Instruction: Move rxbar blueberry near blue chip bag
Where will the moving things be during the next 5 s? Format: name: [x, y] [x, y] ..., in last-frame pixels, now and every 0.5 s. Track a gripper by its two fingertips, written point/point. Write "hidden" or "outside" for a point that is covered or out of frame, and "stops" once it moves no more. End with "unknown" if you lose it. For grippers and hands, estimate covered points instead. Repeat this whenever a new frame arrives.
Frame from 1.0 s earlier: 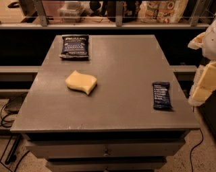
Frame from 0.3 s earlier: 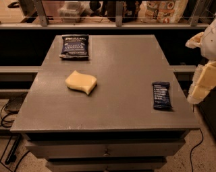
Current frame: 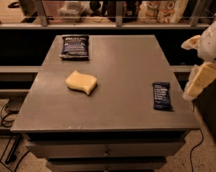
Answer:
dark blue rxbar blueberry bar: [162, 96] [162, 96] [162, 96] [162, 96] [162, 96] [162, 96] [162, 93] [164, 90] [164, 90] [164, 77] [159, 61]
white robot gripper with yellow fingers: [186, 97]/[182, 46] [182, 94]/[178, 49] [178, 99]/[175, 60] [172, 104]/[170, 68] [163, 107]/[162, 73] [159, 108]/[160, 76] [158, 103]/[161, 78] [160, 96]/[163, 79] [163, 88]/[164, 78] [164, 69]/[164, 64] [161, 51]/[161, 48]

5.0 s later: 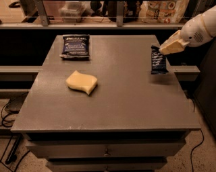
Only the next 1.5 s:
dark blue rxbar blueberry bar: [159, 61] [151, 59] [131, 55] [110, 48]
white robot gripper with yellow fingers: [161, 51]/[161, 48] [154, 50]/[154, 47] [134, 47]/[135, 44] [114, 40]/[115, 38]

